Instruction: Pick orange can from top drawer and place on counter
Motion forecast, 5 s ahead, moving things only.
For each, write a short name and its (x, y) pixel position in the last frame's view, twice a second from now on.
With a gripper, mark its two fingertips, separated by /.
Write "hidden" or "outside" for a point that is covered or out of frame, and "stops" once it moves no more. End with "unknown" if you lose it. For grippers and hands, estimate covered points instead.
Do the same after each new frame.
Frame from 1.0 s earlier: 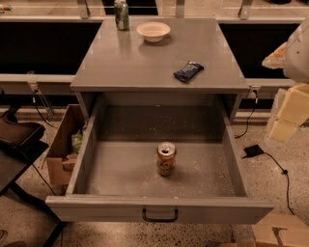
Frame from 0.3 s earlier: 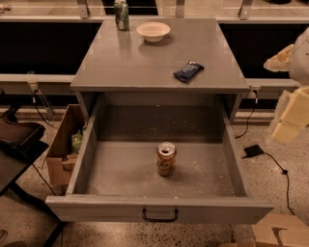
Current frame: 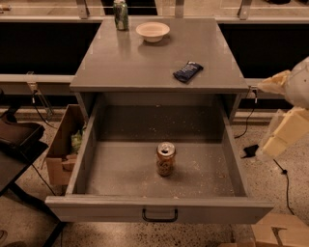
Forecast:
orange can: (166, 159) (166, 159) (166, 159) (166, 159) (166, 159) (166, 159) (166, 159) (165, 159) (164, 157) (167, 149) (172, 114)
robot gripper: (258, 156)/(258, 85) (217, 164)/(224, 104) (183, 160)/(198, 108) (174, 167)/(189, 118) (164, 175)/(181, 127) (157, 180)/(174, 134) (154, 176)/(170, 136) (150, 170)/(164, 139) (148, 163)/(158, 142) (153, 152)/(162, 135) (158, 114)/(167, 99)

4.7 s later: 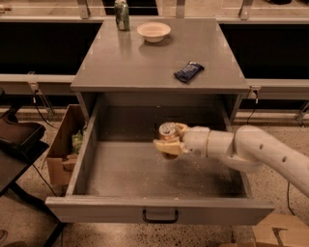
orange can: (169, 141) (174, 101) (165, 69) (150, 42) (133, 34) (120, 37) (116, 47) (115, 50) (113, 52) (112, 53) (111, 53)
robot gripper: (154, 143)/(163, 127) (159, 99)/(169, 85) (151, 65)/(162, 54) (137, 36)/(148, 27) (121, 28)/(131, 20) (106, 33)/(116, 24) (103, 43)/(113, 34) (101, 47)/(111, 36) (99, 48)/(111, 37) (97, 50)/(111, 37) (93, 59)/(112, 37)

